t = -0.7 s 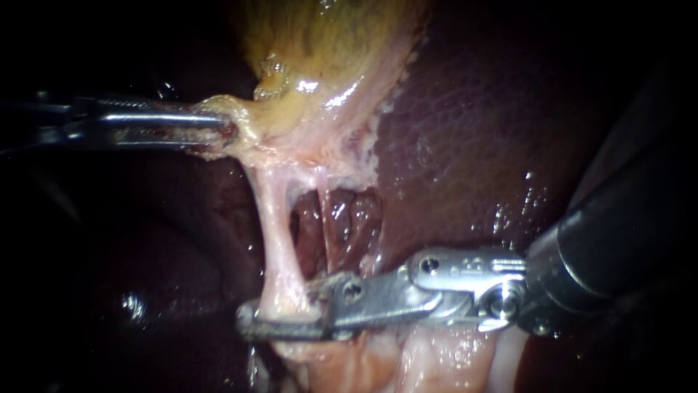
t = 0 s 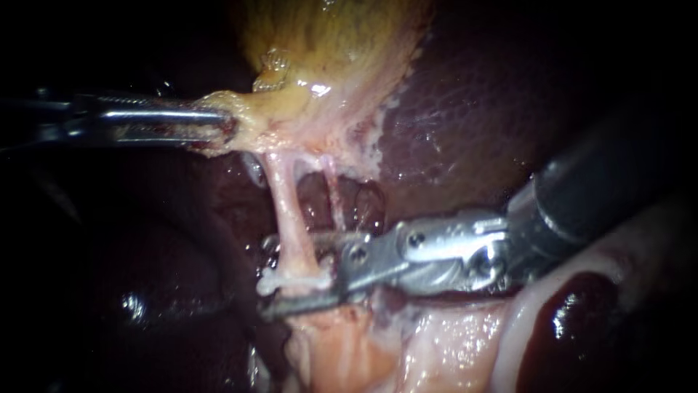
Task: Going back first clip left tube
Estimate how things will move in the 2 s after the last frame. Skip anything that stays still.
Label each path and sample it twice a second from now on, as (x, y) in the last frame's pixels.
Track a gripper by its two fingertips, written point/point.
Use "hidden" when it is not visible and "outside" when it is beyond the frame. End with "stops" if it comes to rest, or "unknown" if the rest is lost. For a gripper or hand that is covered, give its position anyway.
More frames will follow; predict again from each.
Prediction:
yellow-green gallbladder: (322, 73) (322, 73) (325, 74) (333, 75) (336, 76)
thick pale pink tube: (290, 221) (290, 221) (296, 221) (309, 225) (315, 228)
thin pink tube: (337, 216) (336, 221) (340, 221) (348, 224) (352, 226)
left gripper: (232, 117)/(229, 141) (232, 118)/(229, 142) (244, 119)/(241, 142) (273, 126)/(270, 146) (293, 132)/(290, 150)
right gripper: (265, 242)/(263, 311) (362, 203)/(358, 276) (422, 185)/(424, 259) (432, 184)/(433, 257) (433, 186)/(434, 259)

